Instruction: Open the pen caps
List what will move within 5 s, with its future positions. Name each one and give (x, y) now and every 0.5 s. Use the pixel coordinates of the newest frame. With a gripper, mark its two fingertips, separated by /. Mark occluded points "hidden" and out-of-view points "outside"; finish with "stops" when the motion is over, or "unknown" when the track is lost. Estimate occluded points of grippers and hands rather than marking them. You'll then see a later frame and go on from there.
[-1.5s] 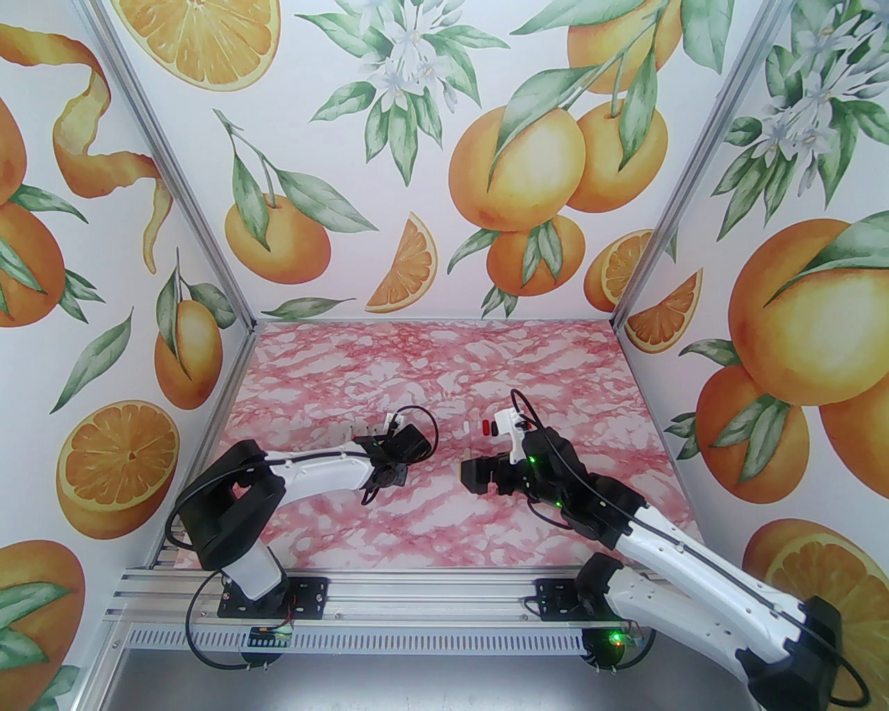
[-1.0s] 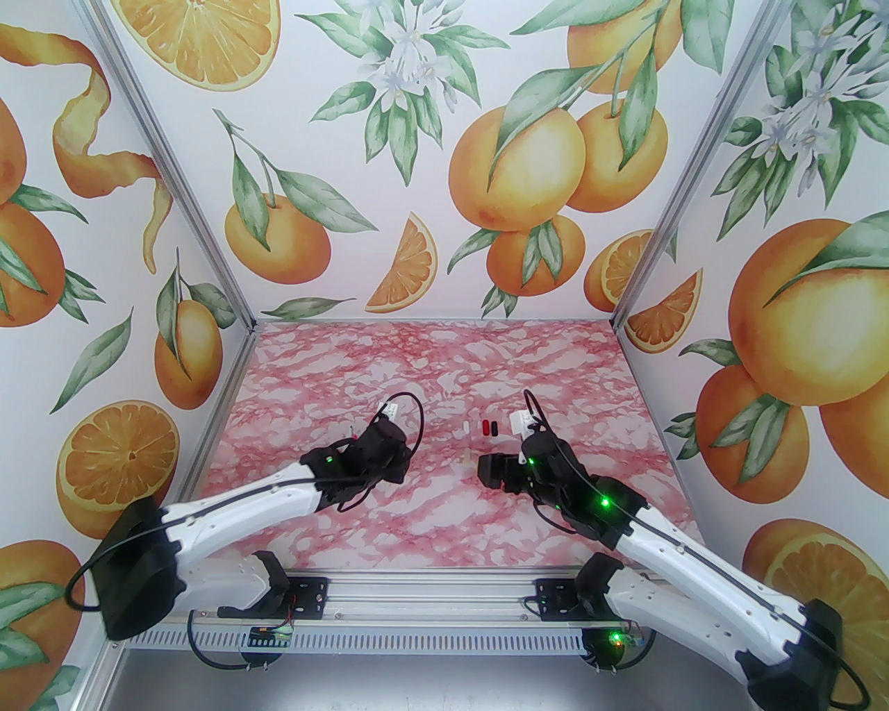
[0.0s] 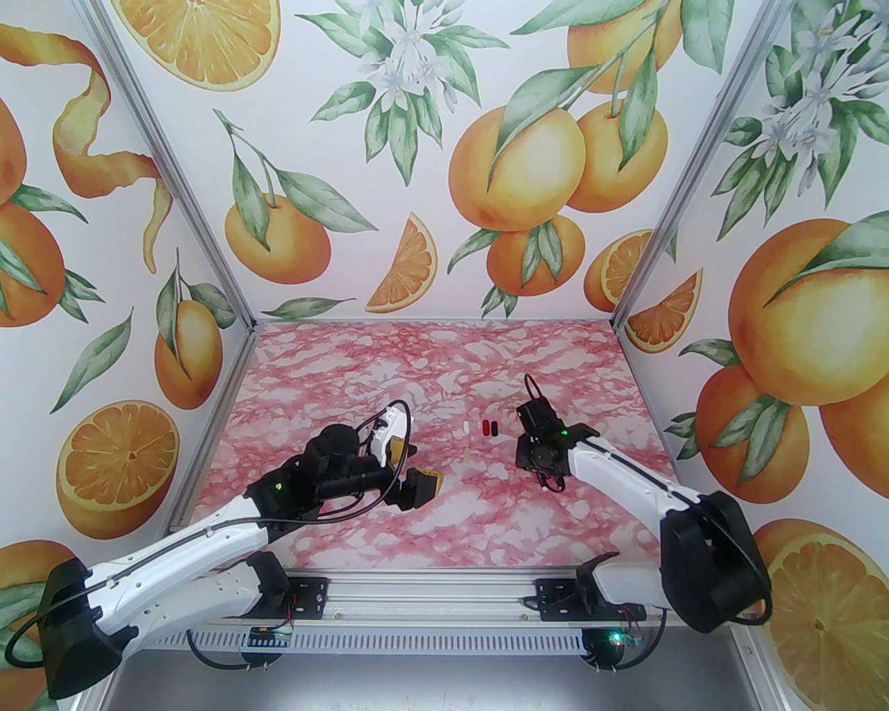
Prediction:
black pen: (535, 457) (535, 457) (535, 457) (535, 457) (530, 456) (524, 453) (511, 447) (488, 443) (475, 435) (465, 429) (462, 429)
black pen cap: hidden hidden hidden hidden hidden hidden hidden (488, 414) (477, 404) (468, 397) (468, 397)
left gripper: (439, 489)/(442, 476) (439, 488)/(441, 476) (439, 487)/(441, 475) (439, 486)/(440, 475) (440, 486)/(442, 475) (442, 487)/(443, 476) (446, 486)/(447, 474) (460, 478)/(461, 467) (468, 469)/(469, 459) (475, 461)/(474, 451) (474, 455)/(472, 450)
right gripper: (522, 457)/(536, 454) (525, 455)/(536, 452) (527, 452)/(536, 450) (529, 450)/(536, 449) (526, 450)/(533, 449) (520, 447)/(526, 447) (507, 442)/(514, 440) (483, 439)/(486, 433) (471, 431)/(473, 425) (461, 425)/(463, 419) (459, 426)/(460, 419)

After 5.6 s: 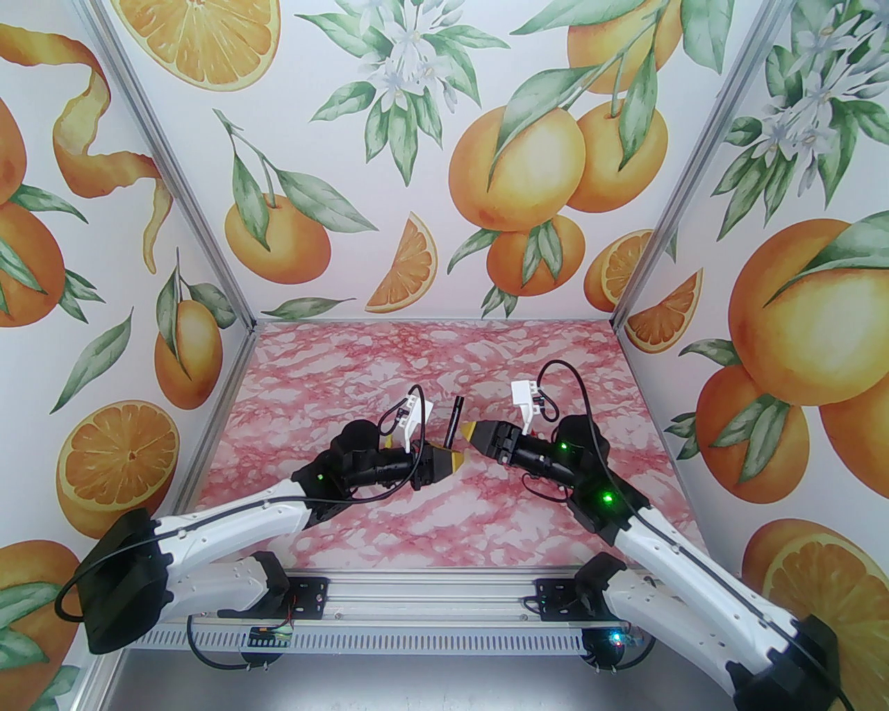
black pen: (451, 433) (467, 455) (474, 458) (480, 460) (487, 459) (496, 457) (481, 479) (460, 458) (447, 456) stops
left gripper: (463, 460)/(463, 455) (469, 487)/(469, 482) (475, 490)/(476, 485) (479, 492)/(481, 486) (486, 490)/(488, 484) (495, 487)/(497, 481) (479, 508)/(482, 501) (458, 492)/(461, 485) (445, 487)/(448, 480) stops
right gripper: (461, 433)/(463, 425) (465, 426)/(467, 419) (472, 428)/(474, 422) (479, 429)/(481, 424) (489, 427)/(491, 422) (500, 425)/(503, 419) (506, 392)/(510, 386) (508, 428)/(511, 422) (491, 442)/(496, 438) (479, 450)/(485, 448) (475, 451)/(481, 450)

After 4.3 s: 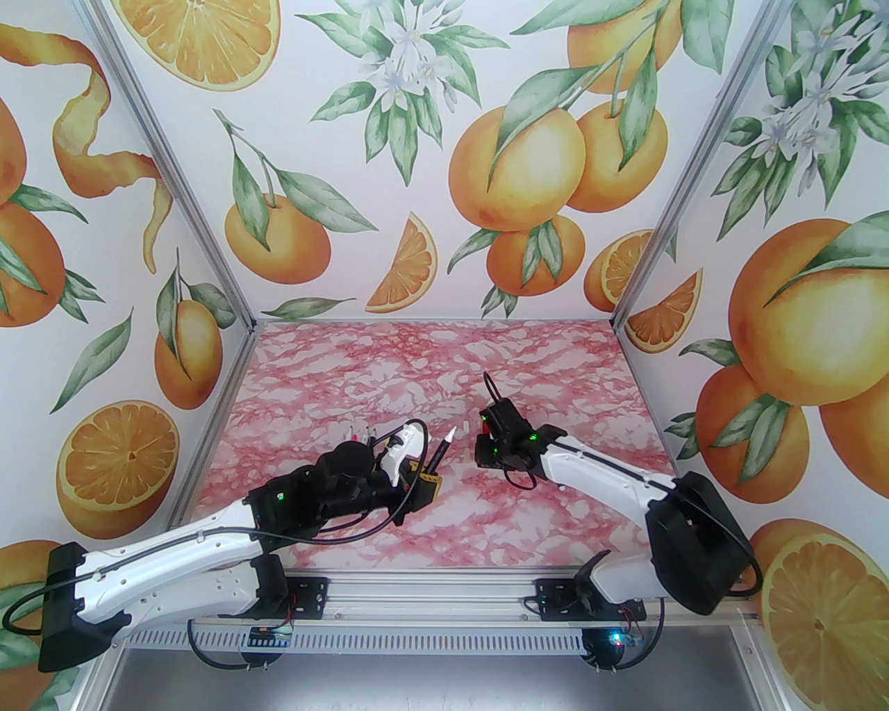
black pen: (439, 454) (440, 455) (442, 456) (443, 457) (443, 457) (441, 456) (423, 452) (405, 456) (400, 452) stops
left gripper: (438, 485)/(440, 478) (439, 486)/(441, 479) (440, 487)/(442, 480) (440, 487)/(443, 480) (441, 487)/(443, 480) (438, 485)/(442, 479) (420, 477)/(426, 472) (400, 474)/(407, 473) (394, 469)/(401, 469) stops
right gripper: (481, 450)/(486, 447) (477, 451)/(483, 449) (473, 452)/(479, 451) (469, 453)/(477, 453) (468, 452)/(479, 452) (468, 449)/(478, 447) (467, 452)/(473, 444) (471, 463)/(471, 452) (476, 475)/(477, 464) stops

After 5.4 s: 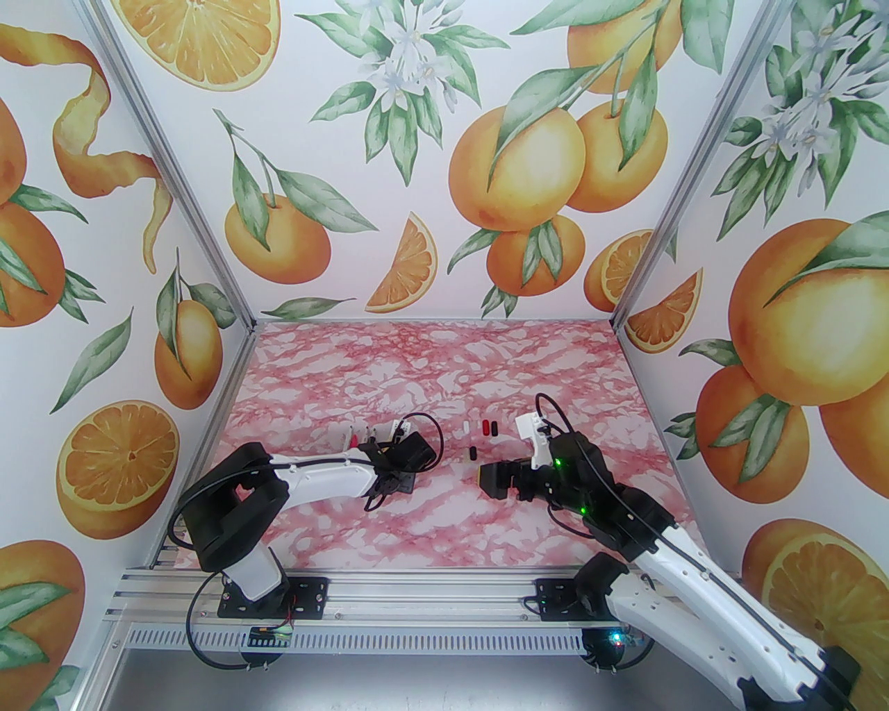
white marker with red tip: hidden hidden (538, 451) (538, 451) (538, 451) (538, 451) (537, 451) (536, 451) (536, 451) (531, 449) (522, 440)
red marker cap: hidden hidden (529, 431) (529, 431) hidden hidden hidden hidden hidden hidden (520, 414)
left gripper: (388, 464)/(400, 464) (389, 460)/(401, 460) (411, 458)/(423, 454) (445, 472)/(447, 462) (449, 478)/(451, 465) (449, 481)/(451, 467) stops
right gripper: (478, 480)/(479, 469) (479, 480)/(481, 469) (494, 474)/(495, 463) (513, 468)/(518, 459) (523, 454)/(535, 450) (528, 446)/(541, 443) (530, 443)/(540, 441) (531, 443)/(538, 442) (531, 443)/(538, 442) (527, 442)/(534, 440) (516, 434)/(524, 432)

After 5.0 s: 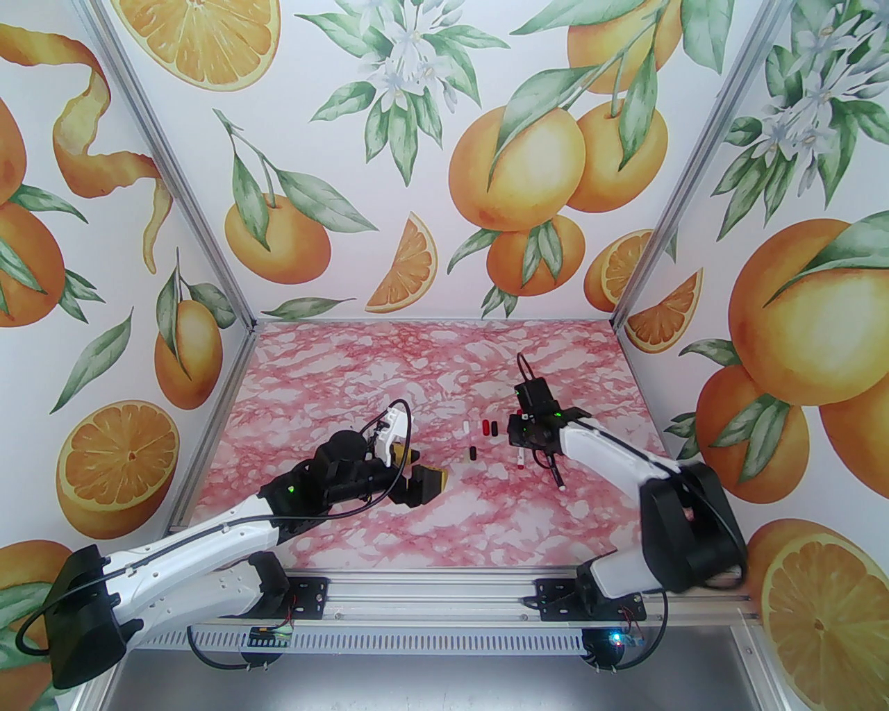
white marker with red tip: (521, 439) (493, 436) (468, 432) (455, 429) (453, 428) (456, 440) (465, 458) (471, 463) stops
red marker cap: (520, 414) (496, 407) (472, 401) (459, 395) (459, 395) (460, 399) hidden hidden hidden hidden hidden
left gripper: (444, 485)/(447, 472) (453, 476)/(453, 465) (458, 461)/(457, 452) (459, 451)/(458, 445) (460, 449)/(458, 445) (460, 463)/(459, 459) (465, 483)/(465, 479) (470, 489)/(470, 485) (473, 488)/(473, 484) (477, 487)/(477, 482) (481, 485)/(481, 480)
right gripper: (515, 433)/(524, 432) (482, 430)/(485, 425) (463, 428)/(465, 422) (451, 425)/(452, 419) (451, 424)/(452, 418) (454, 426)/(456, 419) (460, 426)/(461, 419) (463, 426)/(465, 421) stops

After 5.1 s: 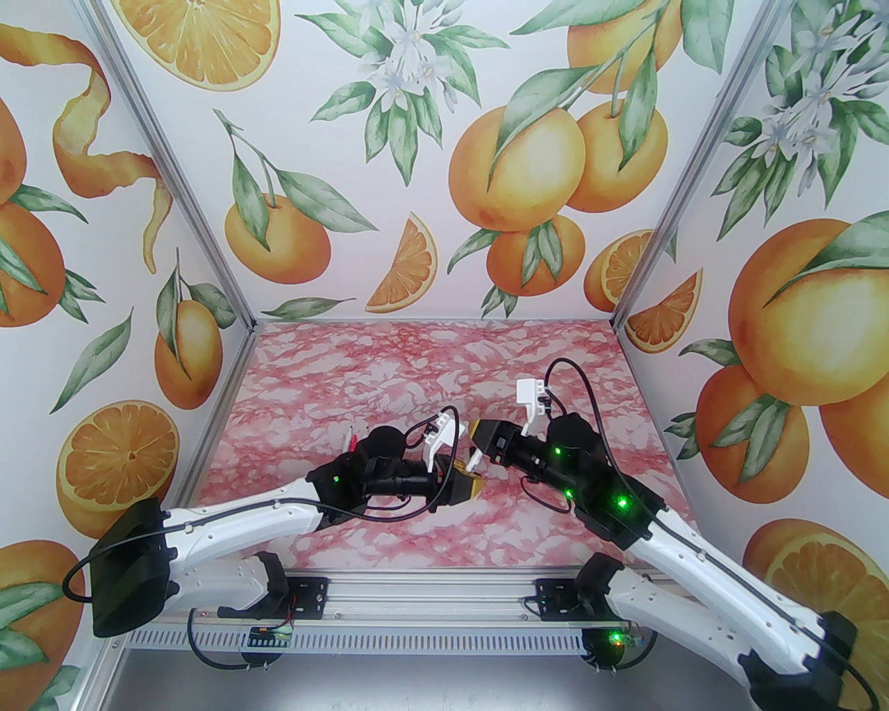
white marker with red tip: (475, 460) (479, 464) (468, 463) (446, 452) (436, 453) (435, 455) (436, 456) (438, 458) (435, 458) (425, 456) (414, 454)
left gripper: (482, 485)/(482, 479) (485, 489)/(485, 483) (472, 488)/(473, 482) (451, 476)/(452, 470) (441, 474)/(442, 467) (439, 475)/(440, 469) (439, 478)/(441, 471) (440, 480)/(443, 474) (438, 480)/(441, 473) (423, 475)/(428, 471) (409, 471)/(415, 469)
right gripper: (469, 431)/(471, 425) (491, 417)/(495, 411) (509, 412)/(512, 407) (493, 437)/(497, 432) (483, 449)/(489, 447) (480, 453)/(488, 453) (479, 454)/(488, 454) (478, 453)/(489, 453) (478, 452)/(488, 451) (476, 460)/(483, 455) (475, 468)/(478, 460)

